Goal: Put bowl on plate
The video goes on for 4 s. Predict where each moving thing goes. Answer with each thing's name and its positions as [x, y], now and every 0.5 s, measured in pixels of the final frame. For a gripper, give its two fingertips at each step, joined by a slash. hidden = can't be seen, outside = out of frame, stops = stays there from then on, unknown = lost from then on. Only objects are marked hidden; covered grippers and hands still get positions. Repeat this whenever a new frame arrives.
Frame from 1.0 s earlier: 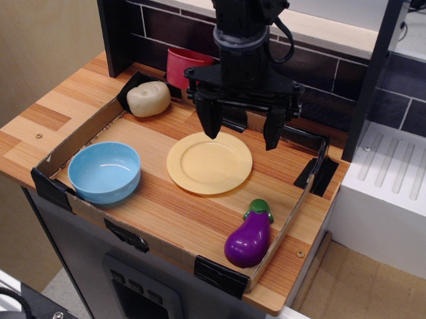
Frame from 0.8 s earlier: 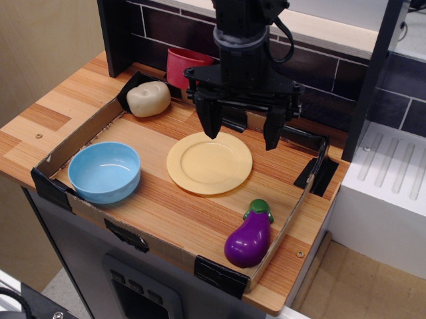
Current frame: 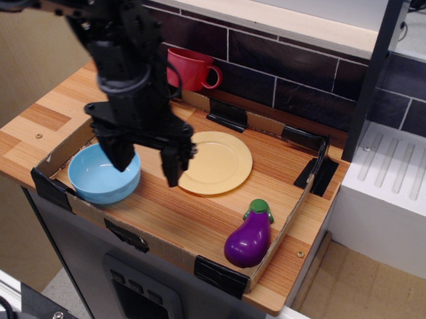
light blue bowl: [104, 173] [105, 173] [106, 173] [112, 171] [122, 169] [189, 146] [212, 142] [206, 148] [205, 154]
black robot gripper: [122, 171]/[173, 186] [116, 180]/[160, 200] [114, 189]/[150, 210] [129, 183]/[150, 195] [146, 175]/[156, 180] [216, 153]/[224, 156] [236, 148]/[246, 153] [224, 154]/[240, 159] [210, 154]/[246, 165]

